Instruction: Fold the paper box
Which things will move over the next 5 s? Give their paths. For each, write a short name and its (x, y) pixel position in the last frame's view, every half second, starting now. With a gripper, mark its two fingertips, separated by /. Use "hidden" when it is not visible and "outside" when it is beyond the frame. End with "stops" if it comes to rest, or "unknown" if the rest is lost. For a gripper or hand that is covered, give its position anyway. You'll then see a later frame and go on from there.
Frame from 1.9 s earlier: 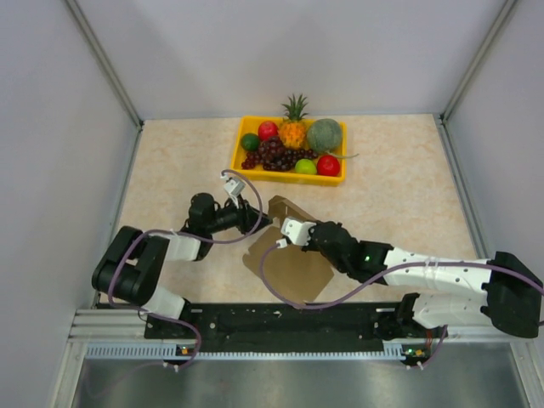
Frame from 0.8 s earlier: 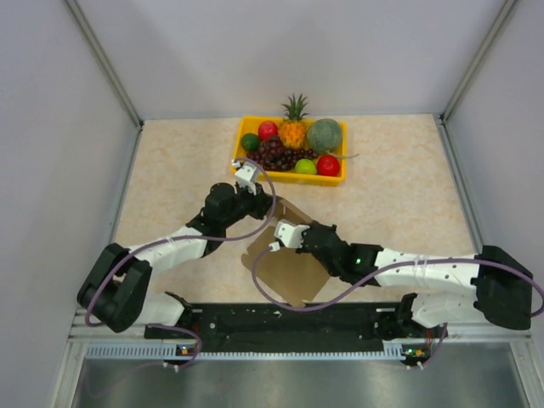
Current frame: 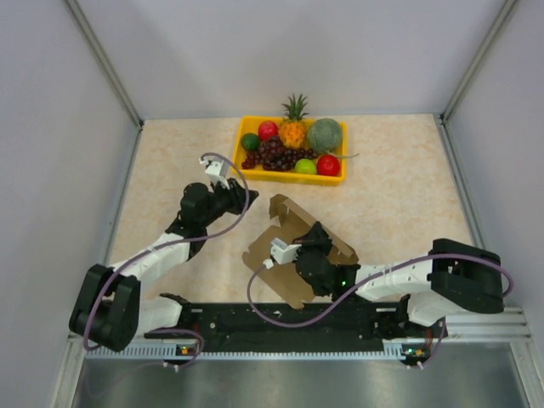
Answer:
robot's left gripper: (253, 191)/(257, 192) (278, 193)/(280, 194) (282, 207)/(282, 208) (278, 207)/(282, 210) (278, 208)/(282, 213) (278, 218)/(282, 225) (281, 217)/(285, 222) (281, 217)/(285, 222) (282, 216)/(286, 222) (285, 216)/(287, 218) (286, 215)/(287, 215)
robot's right gripper: (316, 224)/(316, 223) (315, 225)/(315, 225) (315, 226)/(315, 226) (315, 227)/(315, 227) (314, 228)/(314, 228) (313, 228)/(314, 228) (313, 230)/(313, 229) (311, 232)/(311, 231) (310, 232)/(310, 232) (310, 232)/(310, 232) (305, 241)/(311, 230)

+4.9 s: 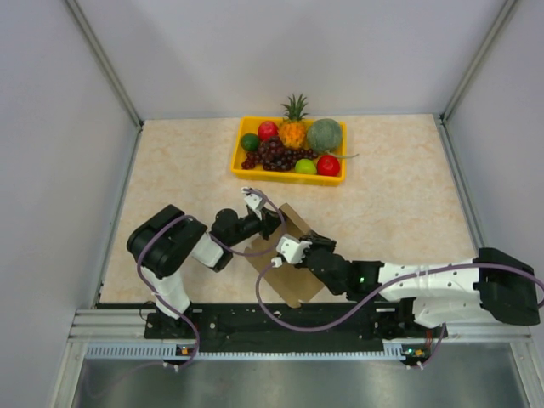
robot's left gripper: (286, 215)/(286, 215) (289, 217)/(289, 217) (289, 216)/(289, 216) (290, 214)/(290, 214) (289, 216)/(289, 216) (290, 210)/(293, 213) (298, 209)/(298, 209) (295, 209)/(295, 209) (292, 210)/(292, 210) (292, 210)/(292, 210) (290, 217)/(291, 219)
robot's right gripper: (307, 237)/(310, 232) (302, 246)/(319, 226) (306, 194)/(314, 194) (285, 205)/(285, 205) (289, 209)/(289, 209) (290, 208)/(290, 208) (291, 209)/(292, 209) (311, 207)/(323, 202) (310, 237)/(325, 225) (313, 235)/(320, 229) (311, 233)/(318, 228)

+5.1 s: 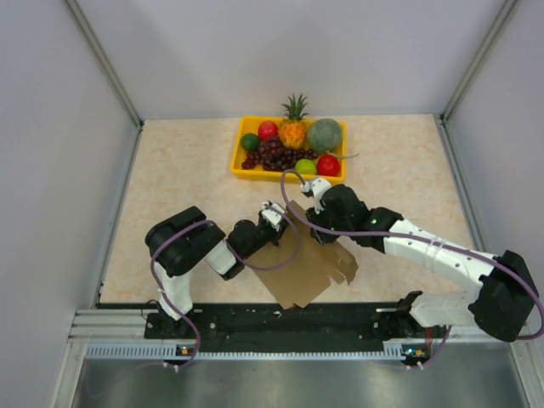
brown cardboard box: (301, 256) (296, 255) (291, 253) (288, 255) (288, 254) (290, 252) (294, 250) (299, 249) (305, 250) (307, 251) (302, 250)
robot's left gripper: (290, 218)/(291, 218) (288, 217)/(288, 217) (287, 213)/(287, 213) (277, 214)/(286, 219) (265, 224)/(277, 232) (241, 232)/(252, 234) (222, 223)/(239, 224) (240, 227)/(260, 229) (268, 220)/(284, 222) (285, 218)/(300, 221) (268, 216)/(286, 221)
robot's right gripper: (311, 234)/(318, 229) (307, 235)/(314, 230) (301, 232)/(308, 228) (299, 233)/(305, 229) (301, 230)/(307, 227) (304, 228)/(310, 226) (324, 241)/(331, 242) (321, 238)/(334, 240) (321, 239)/(336, 239) (311, 246)/(326, 243) (319, 242)/(332, 242)

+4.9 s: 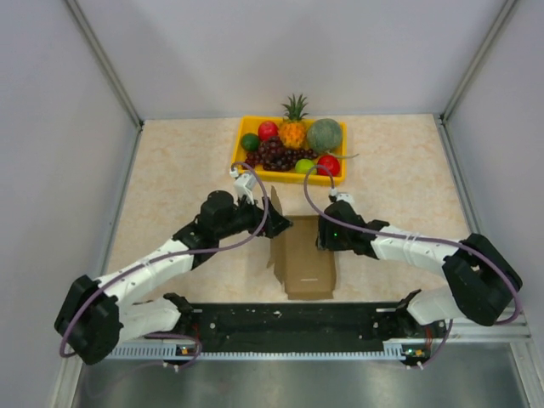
brown cardboard box: (303, 250) (300, 249) (299, 250) (299, 250) (301, 251) (298, 247) (297, 242) (296, 247) (296, 246) (290, 245) (285, 249)
robot's left gripper: (275, 217)/(291, 221) (249, 230)/(268, 238) (258, 237)/(275, 246) (247, 237)/(265, 246) (229, 210)/(252, 217) (228, 173)/(248, 174) (260, 167)/(275, 175) (284, 189)/(292, 197) (288, 191)/(292, 195) (290, 185)/(294, 188) (284, 194)/(284, 194)
robot's right gripper: (317, 243)/(331, 242) (319, 248)/(334, 249) (318, 249)/(332, 250) (329, 243)/(336, 242) (329, 239)/(335, 238) (327, 230)/(327, 230) (324, 207)/(325, 207) (322, 206)/(322, 206) (322, 206)/(322, 206) (318, 207)/(318, 207) (315, 210)/(331, 199)

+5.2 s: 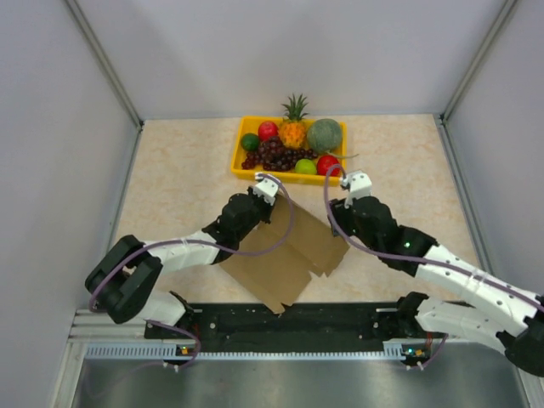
brown cardboard box: (283, 251) (280, 246) (277, 242) (277, 241) (280, 242) (285, 240) (289, 238) (288, 234) (288, 234) (286, 237) (285, 239)
robot's left gripper: (275, 194)/(275, 194) (261, 186)/(261, 186) (261, 185)/(261, 185) (259, 185)/(259, 185) (257, 191)/(257, 191) (255, 193)/(255, 193) (248, 192)/(248, 192) (245, 192)/(245, 192) stops
robot's right gripper: (329, 215)/(346, 209) (330, 229)/(345, 224) (329, 217)/(337, 214) (328, 214)/(328, 214) (322, 211)/(323, 211) (321, 220)/(338, 225) (335, 256)/(344, 260) (328, 239)/(337, 247) (330, 232)/(341, 239) (328, 233)/(333, 235) (324, 227)/(327, 229)

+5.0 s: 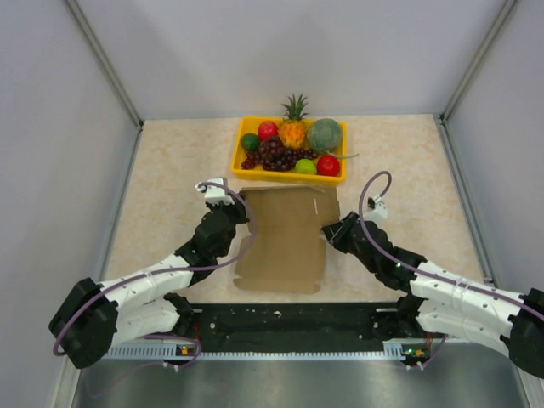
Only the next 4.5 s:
brown cardboard box: (285, 239) (282, 241) (282, 251) (282, 257) (281, 261) (279, 266) (281, 268) (285, 267) stops
robot's left gripper: (242, 193)/(242, 193) (243, 194)/(243, 194) (246, 202)/(246, 202) (247, 208)/(247, 208) (246, 211)/(246, 211) (249, 215)/(249, 215) (250, 219)/(250, 219) (253, 221)/(253, 221) stops
robot's right gripper: (323, 227)/(326, 228) (318, 228)/(319, 228) (310, 231)/(324, 231) (332, 225)/(347, 222) (327, 240)/(335, 237) (329, 242)/(329, 242) (326, 246)/(326, 246) (320, 245)/(320, 245) (314, 246)/(322, 245) (304, 251)/(321, 246)

